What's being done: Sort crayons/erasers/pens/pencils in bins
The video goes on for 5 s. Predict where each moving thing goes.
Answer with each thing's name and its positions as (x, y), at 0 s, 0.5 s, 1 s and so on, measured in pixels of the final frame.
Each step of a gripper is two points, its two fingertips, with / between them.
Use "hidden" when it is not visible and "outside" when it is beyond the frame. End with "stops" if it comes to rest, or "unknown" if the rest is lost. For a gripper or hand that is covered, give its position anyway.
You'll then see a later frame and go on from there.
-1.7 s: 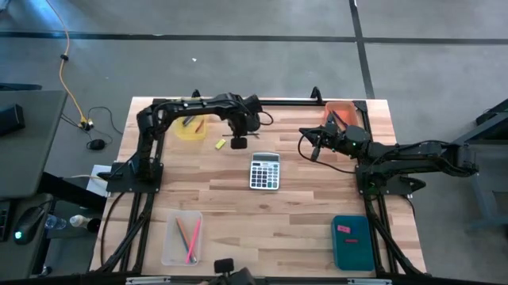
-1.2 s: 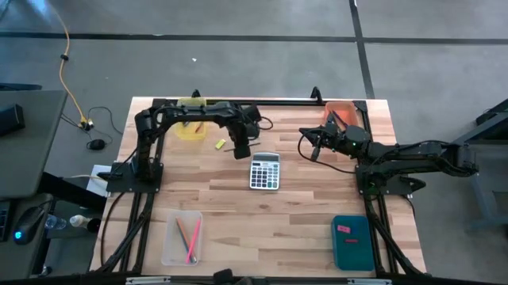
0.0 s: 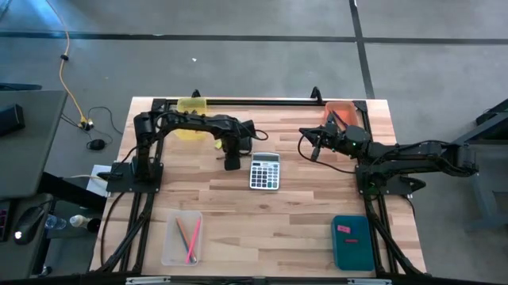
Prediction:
dark pencil: (234, 156) (228, 161) (223, 168) (225, 179) (230, 188) (240, 195) (249, 202) (256, 204) stops
robot's left gripper: (233, 157)/(233, 159) (228, 161)/(228, 162) (223, 168)/(223, 168) (221, 180)/(221, 180) (227, 188)/(227, 188) (237, 198)/(237, 199) (245, 204)/(245, 204) (249, 199)/(249, 199) (250, 199)/(250, 199) (230, 198)/(230, 200) (232, 196)/(231, 203)
robot's right gripper: (299, 130)/(299, 130) (299, 130)/(299, 130) (299, 130)/(299, 130) (297, 133)/(297, 133) (289, 154)/(289, 152) (281, 188)/(281, 181) (271, 208)/(272, 199) (269, 213)/(269, 205) (271, 207)/(271, 205) stops

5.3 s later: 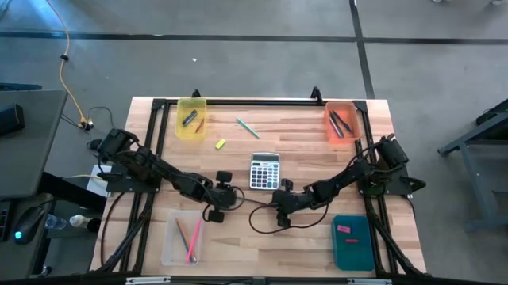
dark pencil: (257, 203) (256, 203) (256, 203) (245, 194) (249, 194) (251, 189) (251, 186) (252, 186) stops
robot's left gripper: (234, 195)/(232, 200) (234, 195)/(232, 201) (233, 198)/(233, 199) (229, 192)/(229, 192) (228, 197)/(228, 197) (243, 196)/(243, 196) (243, 195)/(243, 195) (243, 195)/(243, 195) (243, 196)/(242, 199) (241, 193)/(239, 202) (245, 192)/(244, 198)
robot's right gripper: (272, 206)/(272, 206) (272, 206)/(272, 206) (272, 206)/(272, 206) (272, 210)/(273, 204) (275, 204)/(276, 195) (262, 197)/(260, 187) (253, 191)/(252, 180) (252, 182)/(252, 181) (252, 183)/(252, 183) (248, 187)/(248, 187) (243, 191)/(243, 191)

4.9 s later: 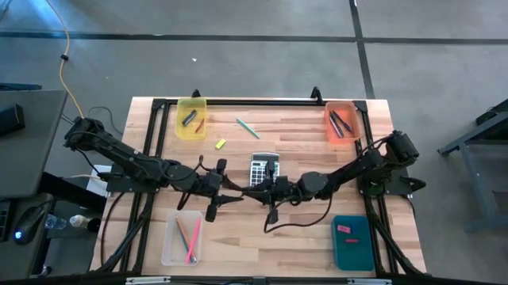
dark pencil: (249, 189) (248, 188) (234, 199) (198, 223) (183, 230) (182, 230) (187, 241) stops
robot's left gripper: (245, 192)/(243, 199) (245, 193)/(245, 193) (236, 199)/(236, 199) (199, 226)/(199, 226) (180, 237)/(180, 237) (178, 236)/(179, 238) (180, 238)/(180, 238) (197, 225)/(197, 225) (230, 172)/(230, 172) (226, 144)/(226, 146) (221, 139)/(225, 145)
robot's right gripper: (243, 190)/(243, 190) (243, 191)/(243, 187) (256, 195)/(257, 182) (270, 191)/(270, 189) (271, 190)/(271, 189) (271, 190)/(271, 190) (271, 190)/(271, 190) (267, 181)/(267, 181) (275, 177)/(275, 177) (276, 180)/(276, 180) (276, 182)/(276, 182)

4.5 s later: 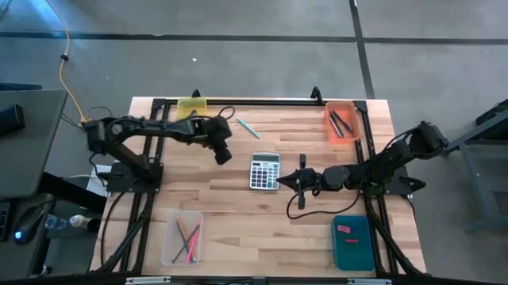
yellow eraser: hidden hidden hidden hidden hidden hidden (228, 174) hidden hidden hidden (231, 197)
robot's left gripper: (226, 144)/(226, 146) (221, 139)/(225, 145) (224, 147)/(226, 149) (227, 152)/(228, 154) (232, 171)/(232, 172) (226, 182)/(226, 182) (223, 169)/(223, 176) (225, 170)/(224, 176) (224, 178)/(223, 180) (224, 180)/(223, 181) (228, 193)/(227, 194)
robot's right gripper: (276, 180)/(276, 180) (276, 182)/(276, 182) (276, 182)/(276, 182) (276, 182)/(276, 182) (277, 183)/(277, 183) (277, 186)/(277, 186) (277, 186)/(277, 186) (278, 187)/(278, 187) (277, 189)/(277, 189) (262, 198)/(262, 196) (260, 202)/(260, 195)

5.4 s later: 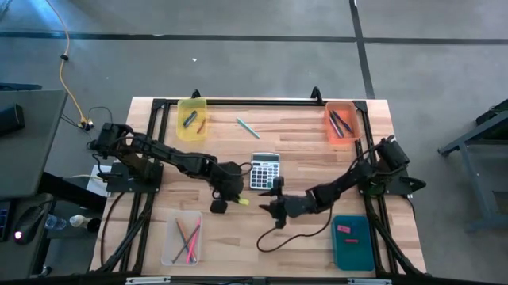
yellow eraser: (243, 201) (249, 201) (255, 202) hidden hidden hidden hidden hidden hidden hidden (346, 237)
robot's left gripper: (239, 199)/(238, 200) (246, 201)/(246, 201) (243, 205)/(243, 205) (247, 199)/(247, 199) (244, 185)/(244, 185) (244, 185)/(244, 185) (244, 185)/(244, 185) (244, 183)/(244, 183) (245, 178)/(245, 178) (241, 175)/(241, 175) (223, 169)/(223, 169)
robot's right gripper: (259, 205)/(259, 195) (257, 207)/(255, 197) (259, 206)/(260, 197) (258, 208)/(260, 199) (262, 204)/(263, 200) (277, 206)/(278, 204) (314, 224)/(314, 222) (355, 237)/(356, 234) (349, 235)/(351, 231) (344, 231)/(345, 225) (277, 203)/(277, 203)

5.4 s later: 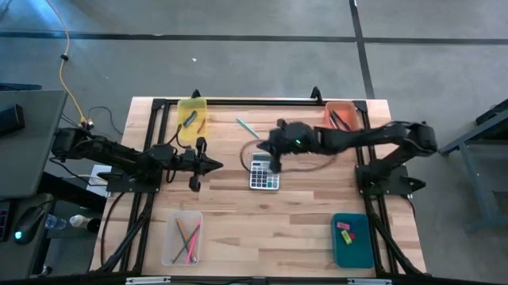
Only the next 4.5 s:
robot's right gripper: (258, 149)/(258, 149) (256, 137)/(256, 136) (256, 132)/(261, 127) (254, 133)/(259, 127) (253, 137)/(257, 132) (254, 137)/(258, 132) (253, 140)/(255, 138) (260, 140)/(260, 139) (288, 143)/(288, 142) (313, 161)/(314, 160)

